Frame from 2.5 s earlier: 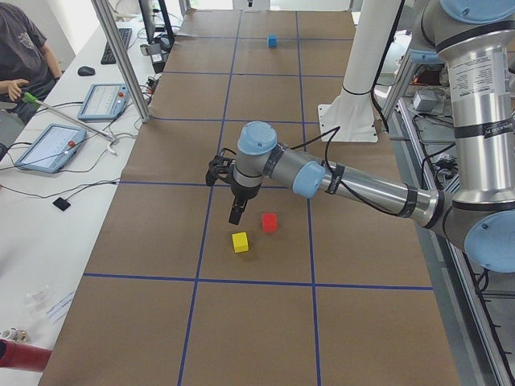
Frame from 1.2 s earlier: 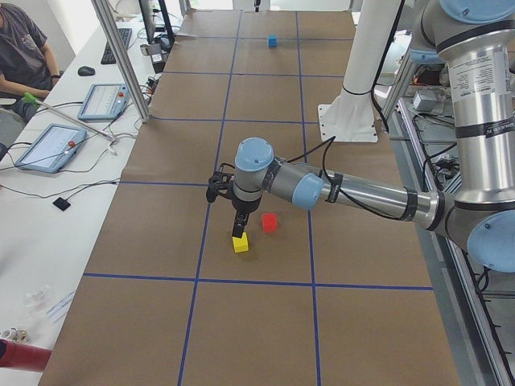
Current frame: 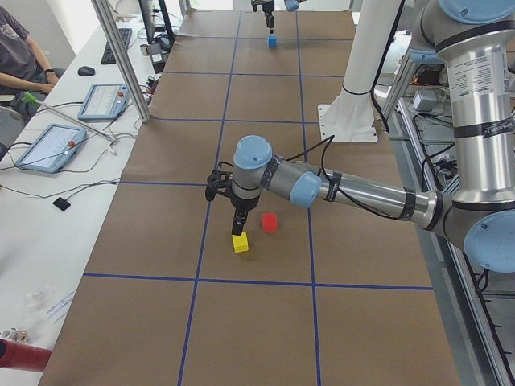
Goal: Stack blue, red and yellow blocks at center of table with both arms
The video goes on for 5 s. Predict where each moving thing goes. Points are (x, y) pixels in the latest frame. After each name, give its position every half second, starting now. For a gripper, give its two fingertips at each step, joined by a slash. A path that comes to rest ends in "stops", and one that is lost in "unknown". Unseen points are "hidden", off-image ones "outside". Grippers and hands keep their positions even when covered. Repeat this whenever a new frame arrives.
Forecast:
blue block: (272, 41) (272, 41) (272, 41) (271, 40) (268, 48) (260, 65) (252, 82) (246, 101) (243, 114) stops
robot's right gripper: (272, 36)/(269, 30) (275, 42)/(272, 36) (275, 44)/(273, 38) (275, 47)/(273, 42) (271, 43)/(270, 40) (258, 45)/(259, 42) (250, 81)/(252, 77) (245, 115)/(247, 110) (244, 122)/(245, 116) (246, 124)/(247, 118) (247, 124)/(248, 118)

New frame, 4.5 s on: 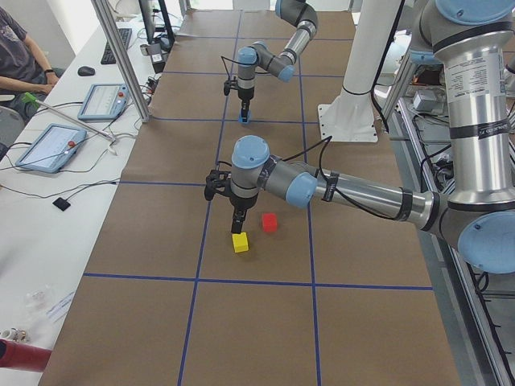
red block: (270, 222) (270, 222) (270, 222) (270, 222) (270, 222) (270, 222) (269, 220) (268, 217) (266, 197) (260, 147) (255, 106)
robot's left gripper: (236, 231)/(242, 207) (236, 231)/(242, 207) (236, 230)/(242, 206) (236, 230)/(242, 206) (241, 218)/(244, 196) (258, 221)/(258, 201) (266, 233)/(265, 213) (269, 232)/(267, 216) (265, 207)/(264, 196) (252, 146)/(251, 137) (253, 110)/(253, 102)
robot's right gripper: (246, 124)/(247, 118) (247, 124)/(248, 118) (248, 124)/(249, 118) (247, 125)/(249, 114) (245, 109)/(247, 100) (250, 86)/(251, 79) (250, 85)/(251, 77) (251, 85)/(252, 77) (250, 82)/(251, 74) (248, 67)/(248, 59) (247, 57)/(247, 49)

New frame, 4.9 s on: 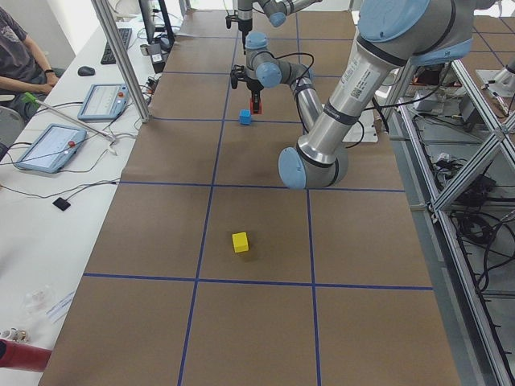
red block: (256, 106) (250, 105) (245, 104) (243, 106) stops
robot's left gripper: (255, 114)/(255, 106) (244, 106)/(247, 99) (243, 110)/(245, 103) (242, 113)/(244, 106) stops

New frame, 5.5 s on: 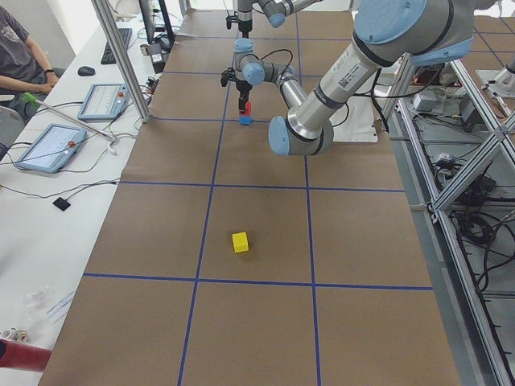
yellow block: (240, 242) (240, 242) (240, 242) (240, 242) (240, 242) (240, 242) (240, 242) (240, 242) (240, 217) (240, 190) (240, 163)
robot's left gripper: (243, 115)/(246, 103) (242, 110)/(245, 98) (240, 131)/(245, 117) (235, 203)/(240, 183) (238, 248)/(241, 226) (239, 255)/(240, 233) (239, 255)/(238, 234) (238, 257)/(238, 235) (239, 256)/(238, 235) (239, 241)/(239, 228) (240, 172)/(239, 162)

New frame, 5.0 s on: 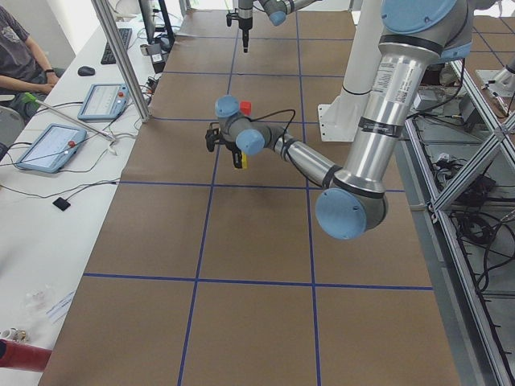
yellow block: (240, 160) (255, 109) (249, 97) (246, 97) stops
robot's left gripper: (241, 165)/(240, 155) (255, 114)/(255, 106) (247, 102)/(249, 95) (243, 105)/(246, 99) stops
robot's right gripper: (247, 55)/(247, 47) (247, 52)/(247, 44) (247, 42)/(249, 35) stops

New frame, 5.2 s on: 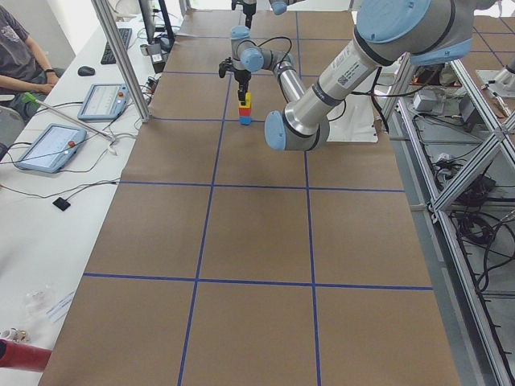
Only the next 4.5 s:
robot's left gripper: (243, 107)/(246, 98) (244, 102)/(247, 91) (251, 111)/(255, 98) (226, 159)/(235, 144) (201, 216)/(213, 194) (197, 249)/(207, 223) (202, 267)/(211, 239) (204, 268)/(213, 240) (204, 266)/(213, 237) (203, 263)/(213, 235)
robot's right gripper: (249, 40)/(250, 32) (249, 39)/(250, 31) (246, 31)/(248, 24) (245, 18)/(247, 14) (249, 17)/(251, 13) stops

